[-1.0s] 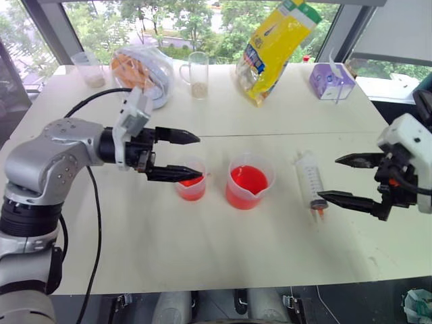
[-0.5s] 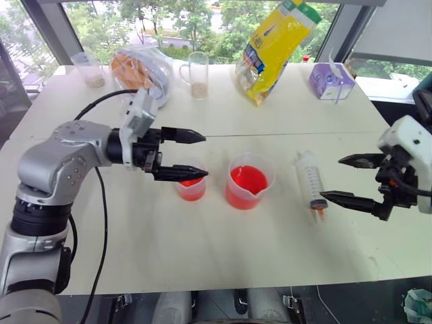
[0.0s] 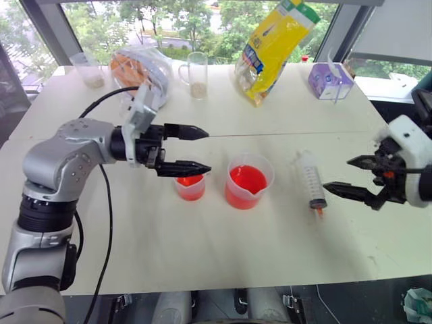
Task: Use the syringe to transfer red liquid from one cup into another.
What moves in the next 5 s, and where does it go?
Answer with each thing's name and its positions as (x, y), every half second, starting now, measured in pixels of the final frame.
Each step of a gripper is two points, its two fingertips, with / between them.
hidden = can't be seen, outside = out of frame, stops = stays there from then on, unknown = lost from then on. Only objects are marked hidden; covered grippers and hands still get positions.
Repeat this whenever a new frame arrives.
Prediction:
clear plastic syringe: (311, 181) (311, 181) (313, 181) (288, 104) (255, 128) (244, 145) (242, 149) (243, 149) (243, 144) (242, 137) (231, 114)
left gripper: (209, 135)/(212, 169) (211, 137)/(215, 171) (210, 138)/(215, 172) (211, 109)/(215, 141) (231, 93)/(233, 126) (248, 101)/(249, 134) (251, 117)/(252, 128) (253, 117)/(253, 121) (251, 107)/(251, 117) (244, 95)/(245, 120) (215, 53)/(219, 77)
right gripper: (323, 186)/(346, 162) (302, 180)/(317, 172) (297, 180)/(306, 172) (268, 109)/(287, 92) (237, 134)/(254, 118) (229, 151)/(244, 136) (228, 154)/(243, 139) (229, 155)/(244, 140) (229, 152)/(245, 138) (228, 148)/(243, 133) (215, 131)/(232, 115)

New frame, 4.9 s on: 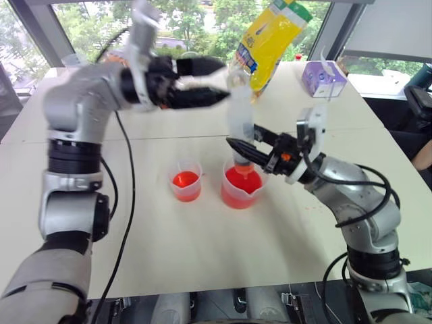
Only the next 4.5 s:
clear plastic syringe: (241, 123) (190, 78) (180, 128) (180, 130) (180, 132) (185, 124) (191, 114) (221, 118) (261, 146) (302, 173)
left gripper: (227, 65)/(231, 94) (166, 5)/(172, 8) (173, 63)/(182, 90) (178, 76)/(180, 84) (181, 86)/(182, 92) (175, 82)/(180, 97) (167, 76)/(176, 100) (175, 89)/(184, 117) (188, 109)/(195, 140) (201, 130)/(206, 163)
right gripper: (225, 139)/(242, 122) (173, 101)/(191, 86) (167, 140)/(182, 126) (167, 144)/(182, 130) (166, 144)/(181, 129) (169, 133)/(185, 119) (174, 120)/(192, 106) (206, 121)/(222, 111) (250, 142)/(264, 136) (295, 163)/(307, 162)

